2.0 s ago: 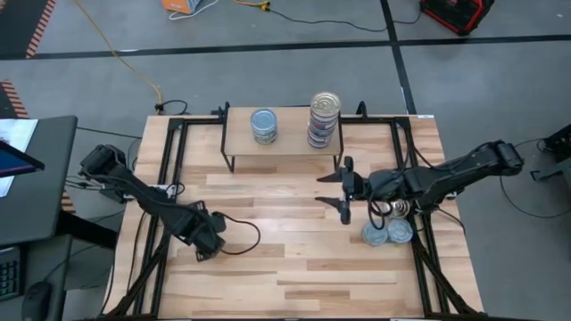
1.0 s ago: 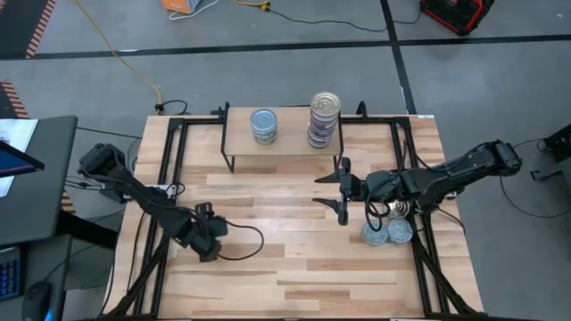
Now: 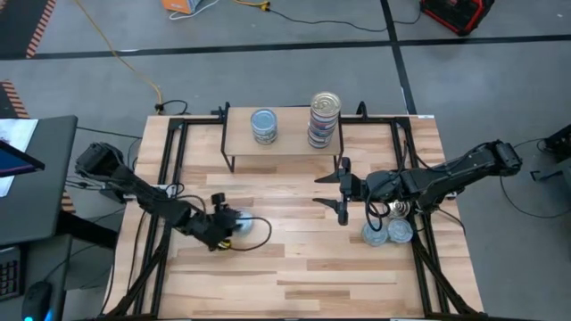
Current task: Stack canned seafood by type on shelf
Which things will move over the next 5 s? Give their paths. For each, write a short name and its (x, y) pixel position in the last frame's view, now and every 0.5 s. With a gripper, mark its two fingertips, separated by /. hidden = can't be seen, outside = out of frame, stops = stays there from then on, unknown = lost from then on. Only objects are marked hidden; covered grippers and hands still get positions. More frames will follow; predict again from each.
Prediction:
blue seafood can: (241, 222) (247, 218) (250, 215) (252, 214) (252, 214) hidden hidden hidden hidden hidden (265, 116)
robot's left gripper: (241, 213)/(242, 223) (258, 219)/(257, 229) (248, 218)/(247, 227) (249, 216)/(249, 216) (253, 235)/(253, 235) (269, 222)/(265, 237) (261, 216)/(252, 230) (247, 213)/(244, 219) (258, 159)/(259, 168) (261, 116)/(263, 121) (261, 112)/(261, 116)
robot's right gripper: (313, 199)/(315, 181) (314, 200)/(316, 182) (314, 200)/(315, 182) (314, 200)/(315, 182) (314, 200)/(315, 182) (329, 201)/(331, 184) (334, 202)/(335, 185) (334, 203)/(335, 186) (336, 206)/(337, 189) (335, 201)/(336, 184) (335, 200)/(336, 183)

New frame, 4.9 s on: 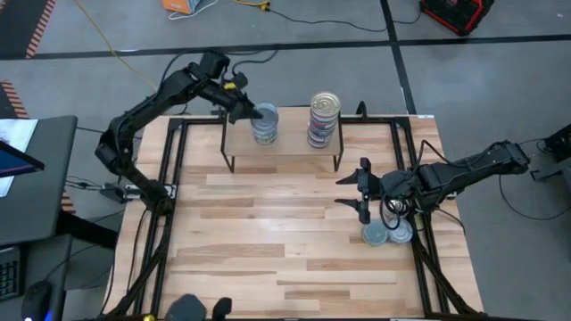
blue seafood can: (375, 233) (375, 233) (375, 233) (375, 233) (375, 233) (375, 233) (375, 233) (375, 233) hidden (280, 232) (280, 232)
robot's left gripper: (262, 114)/(263, 118) (258, 108)/(258, 111) (261, 113)/(262, 116) (261, 110)/(263, 116) (255, 99)/(258, 111) (271, 129)/(269, 145) (272, 196)/(268, 209) (275, 217)/(272, 230) (273, 219)/(273, 234) (269, 226)/(270, 240) (258, 224)/(260, 237)
robot's right gripper: (335, 200)/(336, 183) (334, 200)/(335, 182) (334, 199)/(335, 182) (333, 199)/(335, 182) (334, 199)/(335, 182) (337, 201)/(339, 185) (358, 226)/(364, 213) (381, 228)/(389, 215) (356, 241)/(362, 227) (317, 234)/(322, 219) (292, 230)/(298, 218)

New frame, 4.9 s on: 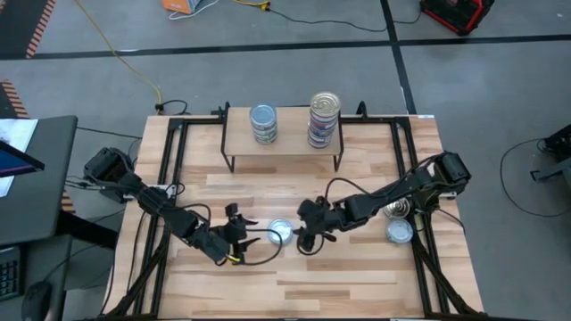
blue seafood can: (280, 232) (280, 232) (279, 231) (287, 232) (295, 232) (301, 233) (299, 227) (300, 233) (294, 239) (289, 236) (289, 233)
robot's left gripper: (259, 225)/(261, 238) (258, 225)/(260, 238) (258, 224)/(260, 237) (257, 226)/(259, 239) (257, 226)/(259, 240) (258, 226)/(259, 239) (260, 224)/(262, 237) (260, 224)/(262, 237) (262, 233)/(263, 247) (272, 230)/(272, 246) (268, 229)/(268, 246)
robot's right gripper: (293, 232)/(300, 219) (290, 232)/(296, 219) (287, 233)/(292, 220) (300, 234)/(305, 221) (304, 236)/(307, 221) (304, 251)/(302, 235) (303, 236)/(302, 232) (309, 241)/(309, 240) (301, 247)/(301, 244) (306, 237)/(308, 226) (306, 239)/(305, 221)

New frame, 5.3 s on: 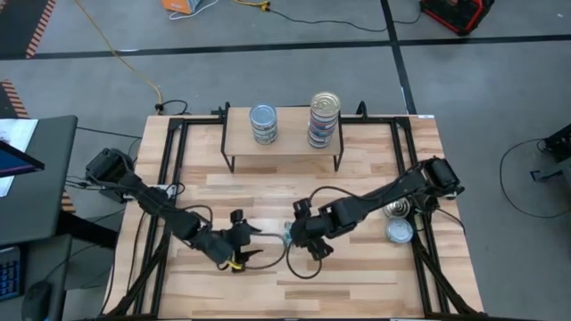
blue seafood can: (290, 235) (291, 234) hidden hidden hidden (286, 220) (285, 190) (285, 191) (295, 205) (295, 211) (292, 211)
robot's left gripper: (262, 232)/(263, 250) (259, 230)/(263, 246) (243, 222)/(245, 240) (243, 228)/(245, 245) (241, 228)/(243, 245) (238, 205)/(244, 222) (244, 191)/(247, 204) (263, 199)/(263, 203) (279, 207)/(277, 204) (283, 218)/(283, 212) (285, 218)/(286, 213)
robot's right gripper: (301, 241)/(295, 223) (299, 242)/(288, 226) (294, 245)/(281, 231) (295, 241)/(281, 229) (294, 234)/(285, 226) (295, 223)/(290, 216) (288, 188)/(285, 180) (289, 191)/(288, 184) (300, 206)/(298, 200) (298, 211)/(297, 207) (294, 212)/(294, 207)

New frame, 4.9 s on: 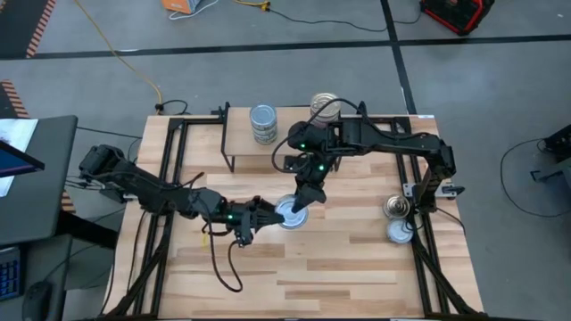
blue seafood can: (292, 211) (290, 211) (283, 201) (262, 131) (263, 118) stops
robot's left gripper: (285, 219)/(286, 212) (285, 214)/(286, 213) (281, 216)/(282, 216) (260, 133)/(263, 139) (258, 115)/(260, 122) (264, 114)/(265, 122) (264, 113)/(267, 126) stops
robot's right gripper: (295, 212)/(294, 207) (289, 209)/(290, 201) (309, 164)/(308, 153) (344, 134)/(350, 118) (338, 149)/(344, 132) (338, 153)/(343, 135) stops

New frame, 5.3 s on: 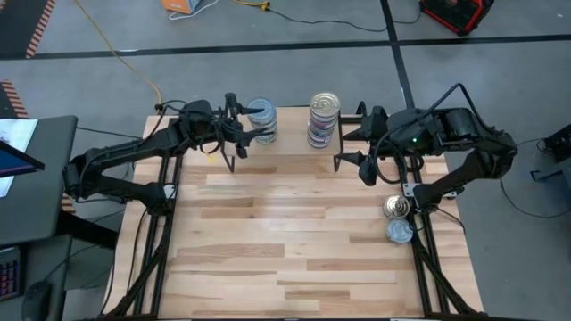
robot's left gripper: (264, 111)/(266, 127) (242, 108)/(246, 124) (246, 97)/(250, 111) (240, 94)/(246, 109) (260, 93)/(264, 106) (257, 96)/(261, 110) (273, 134)/(272, 149) (280, 196)/(276, 210) (286, 225)/(282, 234) (279, 222)/(276, 229) (263, 204)/(263, 212)
robot's right gripper: (338, 156)/(342, 139) (337, 152)/(343, 135) (338, 156)/(343, 138) (338, 155)/(343, 137) (333, 156)/(338, 138) (333, 156)/(338, 138) (338, 158)/(343, 141) (358, 194)/(365, 180) (388, 205)/(396, 193) (393, 207)/(400, 194) (341, 216)/(346, 203)

